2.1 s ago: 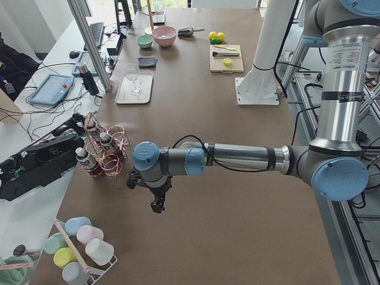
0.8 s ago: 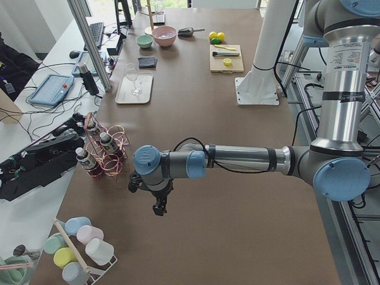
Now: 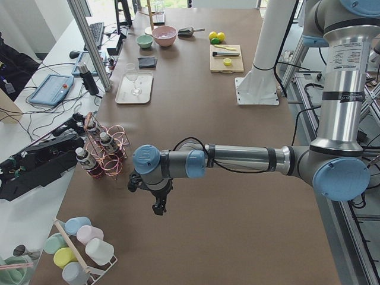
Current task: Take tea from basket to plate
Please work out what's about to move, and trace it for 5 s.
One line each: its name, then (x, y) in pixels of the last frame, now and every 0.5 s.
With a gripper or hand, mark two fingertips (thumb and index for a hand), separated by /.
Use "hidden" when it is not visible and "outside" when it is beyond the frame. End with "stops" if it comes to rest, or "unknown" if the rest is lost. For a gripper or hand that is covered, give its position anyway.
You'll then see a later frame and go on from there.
robot's left gripper: (163, 210)/(170, 189) (164, 211)/(170, 190) (164, 211)/(170, 191) (164, 212)/(170, 191) (164, 212)/(170, 191) (164, 213)/(170, 192) (164, 213)/(170, 192) (163, 213)/(170, 191) (160, 210)/(166, 189) (139, 188)/(149, 169) (115, 152)/(134, 140)

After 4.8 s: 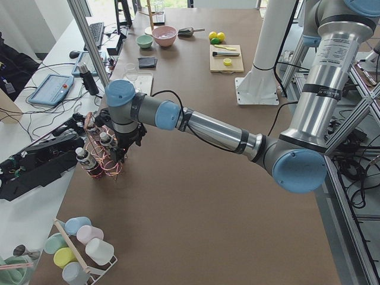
copper wire basket: (106, 150) (106, 150) (106, 150) (106, 150) (106, 150) (106, 150) (107, 147) (109, 141) (119, 133) (147, 124) (163, 116)
tea bottle with white cap: (97, 134) (97, 134) (97, 134) (97, 134) (97, 134) (97, 134) (98, 131) (99, 124) (109, 117) (136, 110) (152, 102)
tea bottle with white cap: (90, 163) (90, 163) (90, 163) (90, 163) (90, 163) (90, 163) (91, 161) (93, 155) (103, 148) (134, 140) (151, 131)
tea bottle with white cap: (112, 147) (112, 147) (112, 147) (112, 147) (112, 147) (112, 147) (113, 144) (115, 138) (125, 131) (154, 122) (170, 114)
robot's left gripper: (123, 163)/(138, 148) (99, 141)/(122, 135) (80, 128)/(104, 128) (70, 116)/(93, 117) (76, 116)/(97, 116) (78, 119)/(98, 120) (86, 123)/(92, 123) (83, 116)/(89, 116) (97, 102)/(103, 102) (128, 98)/(133, 99) (155, 109)/(160, 109)

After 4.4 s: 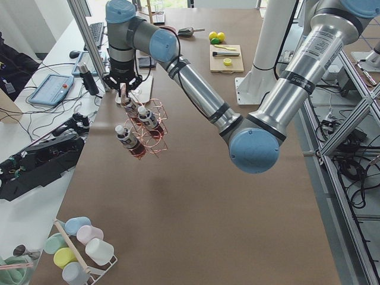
copper wire basket: (144, 125) (160, 118) (176, 110) (187, 100) (189, 87) (190, 81) stops
tea bottle with white cap: (134, 112) (150, 104) (166, 96) (177, 86) (178, 74) (180, 69) (181, 67) stops
tea bottle with white cap: (131, 142) (148, 133) (165, 124) (177, 112) (179, 98) (181, 91) (183, 87) stops
tea bottle with white cap: (151, 123) (167, 116) (183, 108) (194, 98) (194, 85) (195, 80) (196, 76) stops
robot's left gripper: (122, 97)/(128, 97) (151, 108)/(157, 108) (170, 98)/(175, 98) (179, 71)/(184, 71) (183, 57)/(187, 56) (186, 51)/(189, 50) stops
robot's right gripper: (195, 8)/(194, 3) (195, 8)/(194, 3) (195, 8)/(194, 3) (195, 8)/(194, 3) (195, 8)/(194, 3) (195, 8)/(194, 3) (193, 8)/(192, 3) (187, 12)/(189, 8) (179, 28)/(184, 24) (176, 32)/(183, 28) (173, 35)/(181, 31)

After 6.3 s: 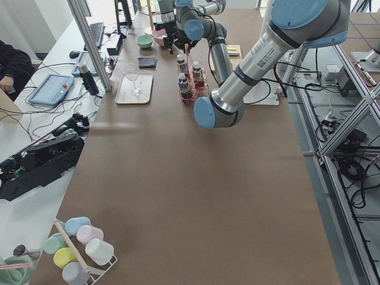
copper wire basket: (192, 80) (192, 80) (192, 80) (192, 81) (191, 80) (190, 77) (189, 75) (187, 73) (181, 74) (172, 79) (148, 101)
tea bottle with white cap: (183, 68) (183, 68) (182, 66) (180, 63) (176, 60) (163, 57) (151, 54) (141, 54) (139, 60) (137, 66) (139, 67)
tea bottle with white cap: (185, 88) (185, 88) (185, 89) (185, 89) (185, 88) (183, 86) (181, 84) (178, 83) (173, 86) (164, 93) (136, 115)
tea bottle with white cap: (198, 77) (198, 77) (198, 77) (197, 77) (196, 76) (195, 75) (194, 73) (192, 72) (187, 72) (178, 77) (154, 99)
bystander's hand: (1, 85)/(5, 91) (10, 89)/(14, 94) outside outside outside outside outside outside outside outside outside
robot's left gripper: (185, 53)/(188, 53) (185, 53)/(189, 53) (185, 53)/(189, 53) (185, 53)/(189, 53) (184, 54)/(187, 54) (184, 55)/(187, 54) (184, 53)/(188, 52) (187, 46)/(191, 45) (176, 44)/(180, 44) (150, 61)/(155, 60) (125, 83)/(130, 83)
robot's right gripper: (173, 54)/(182, 50) (177, 57)/(184, 53) (179, 59)/(185, 56) (181, 60)/(184, 58) (176, 48)/(179, 46) (170, 26)/(175, 25) (153, 29)/(158, 28) (138, 40)/(141, 39) (136, 51)/(138, 50) (137, 55)/(139, 53) (137, 56)/(140, 54)

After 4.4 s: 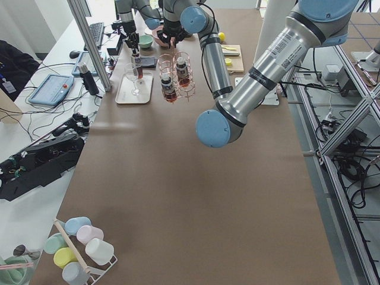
copper wire basket: (177, 75) (152, 97) (128, 120) (113, 135) (109, 141) (111, 144) (112, 143) (115, 140) (117, 138) stops
tea bottle with white cap: (169, 88) (141, 111) (114, 133) (97, 149) (93, 155) (94, 158) (97, 156) (100, 152) (104, 148) stops
tea bottle with white cap: (183, 72) (158, 95) (134, 117) (118, 132) (115, 138) (115, 141) (118, 140) (122, 138) (126, 136) stops
bystander's hand: outside outside outside (15, 76)/(18, 81) (11, 72)/(13, 77) (3, 63)/(4, 69) (1, 61)/(1, 67) (1, 62)/(1, 68) (1, 64)/(1, 69) outside outside
robot's left gripper: (155, 57)/(160, 57) (129, 79)/(134, 79) (105, 94)/(110, 94) (88, 105)/(94, 105) (86, 109)/(92, 110) (89, 114)/(94, 115) (92, 119)/(98, 119) (93, 120)/(98, 121) (88, 116)/(103, 119) (84, 114)/(106, 118) (81, 111)/(104, 111)
robot's right gripper: (137, 55)/(139, 53) (137, 56)/(140, 54) (134, 52)/(139, 47) (147, 31)/(151, 27) (173, 18)/(175, 13) (190, 9)/(190, 4) (195, 7)/(194, 2) stops

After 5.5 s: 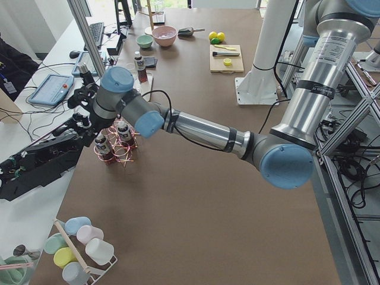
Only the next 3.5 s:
robot's left gripper: (84, 139)/(100, 125) (104, 179)/(110, 157) (137, 189)/(140, 167) (158, 197)/(160, 176) (166, 192)/(167, 171) (170, 208)/(173, 186) (169, 212)/(172, 189) (168, 212)/(171, 189)

